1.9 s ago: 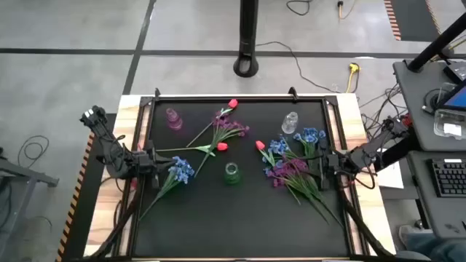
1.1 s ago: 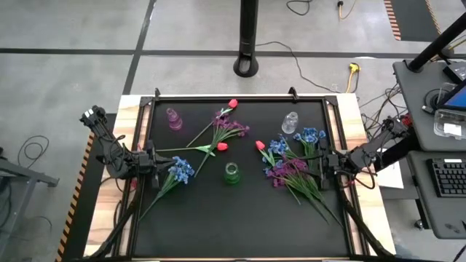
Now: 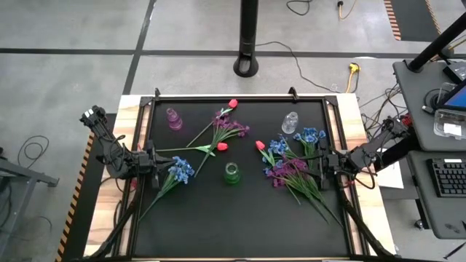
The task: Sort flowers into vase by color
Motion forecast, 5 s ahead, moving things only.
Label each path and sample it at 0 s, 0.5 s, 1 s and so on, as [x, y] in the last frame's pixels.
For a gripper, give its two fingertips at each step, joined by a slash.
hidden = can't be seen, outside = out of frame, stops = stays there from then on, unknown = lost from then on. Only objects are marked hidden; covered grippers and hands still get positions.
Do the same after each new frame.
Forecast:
left gripper: [175, 160]/[175, 162] [175, 160]/[175, 162] [175, 160]/[175, 162] [175, 160]/[175, 162] [173, 153]/[174, 162] [169, 154]/[173, 166] [163, 162]/[173, 171] [158, 169]/[174, 177] [158, 176]/[175, 185] [161, 182]/[174, 189] [167, 184]/[170, 186]
right gripper: [299, 159]/[300, 171] [299, 159]/[300, 171] [299, 159]/[300, 171] [299, 159]/[299, 169] [300, 151]/[299, 162] [302, 146]/[300, 157] [304, 144]/[301, 155] stops

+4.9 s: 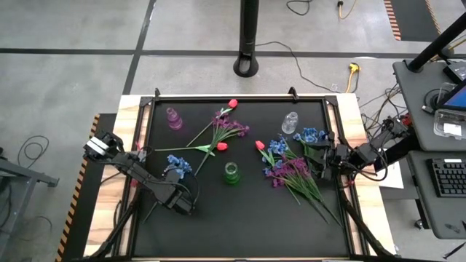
blue flower bunch: [171, 178] [184, 163] [196, 147] [222, 138] [216, 126] [224, 130] [233, 147] [239, 157] stops
left gripper: [165, 186]/[168, 188] [175, 175]/[177, 177] [184, 163]/[187, 165] [210, 149]/[211, 152] [217, 141]/[217, 144] [222, 144]/[222, 147] [228, 157]/[228, 160] [227, 156]/[228, 167] [228, 154]/[229, 169] [219, 152]/[221, 168] [211, 154]/[214, 171]
right gripper: [307, 145]/[304, 156] [307, 145]/[304, 156] [307, 146]/[304, 156] [307, 146]/[304, 156] [307, 145]/[304, 156] [307, 145]/[304, 156] [307, 145]/[304, 156] [307, 145]/[304, 156] [307, 145]/[304, 156] [304, 145]/[302, 156] [290, 159]/[288, 172]

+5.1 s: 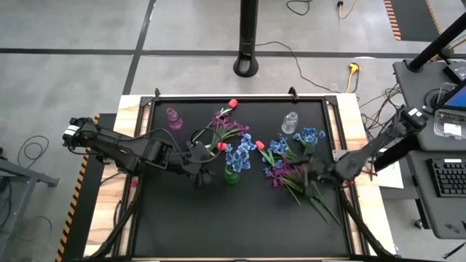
purple flower bunch: [221, 137] [221, 137] [221, 137] [221, 137] [221, 137] [221, 137] [221, 137] [221, 137] [222, 136] [222, 135] [217, 109]
left gripper: [210, 155]/[213, 172] [195, 159]/[206, 176] [187, 159]/[200, 175] [183, 159]/[197, 175] [181, 159]/[196, 175] [190, 152]/[201, 167] [199, 145]/[206, 159] [202, 146]/[208, 161] [205, 149]/[211, 159] [206, 148]/[208, 151] [198, 128]/[200, 130]

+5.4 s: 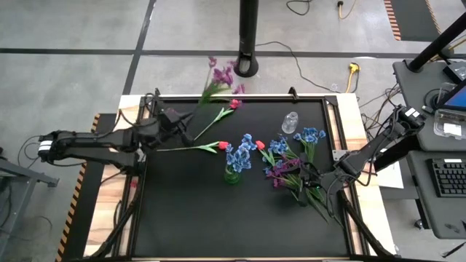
purple flower bunch: [213, 88] [199, 72] [173, 65] [167, 65] [168, 67] [171, 65] [173, 65] [171, 68] [176, 73] [183, 78] [184, 79]
left gripper: [192, 112]/[194, 114] [187, 95]/[189, 97] [169, 89]/[172, 90] [165, 89]/[168, 91] [166, 91]/[169, 92] [168, 90]/[171, 91] [170, 89]/[172, 90] [168, 91]/[171, 93] [169, 93]/[173, 94] stops

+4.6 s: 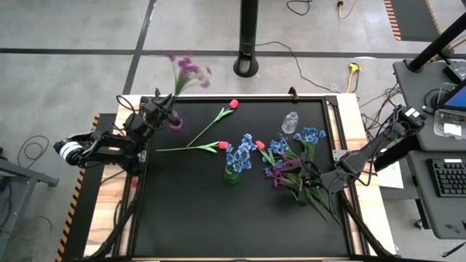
purple flower bunch: [184, 79] [184, 78] [184, 77] [183, 77] [183, 77] [182, 77] [181, 77] [175, 81] [173, 83] [174, 87] [173, 94]
left gripper: [171, 94]/[175, 96] [171, 94]/[176, 96] [170, 93]/[176, 96] [172, 91]/[180, 95] [174, 89]/[185, 95] [175, 89]/[183, 94] [175, 91]/[181, 94] [172, 95]/[176, 96] [172, 97]/[176, 99] [172, 100]/[177, 102] [169, 104]/[175, 106]

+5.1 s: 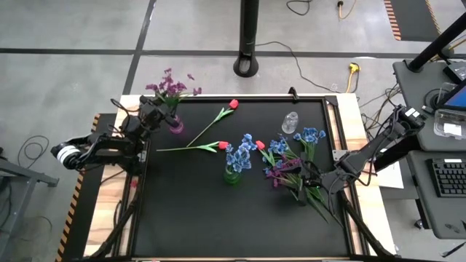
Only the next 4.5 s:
left gripper: [168, 105]/[174, 107] [161, 93]/[173, 96] [155, 80]/[168, 87] [147, 65]/[161, 74] [163, 55]/[177, 70] [173, 85]/[184, 100] [184, 114]/[191, 130] [188, 147]/[198, 167] [186, 165]/[203, 185] [182, 176]/[205, 193]
right gripper: [282, 170]/[282, 185] [282, 170]/[282, 185] [282, 170]/[282, 185] [282, 170]/[282, 185] [285, 170]/[283, 184] [293, 174]/[288, 187] [302, 178]/[293, 190] [308, 183]/[298, 195] stops

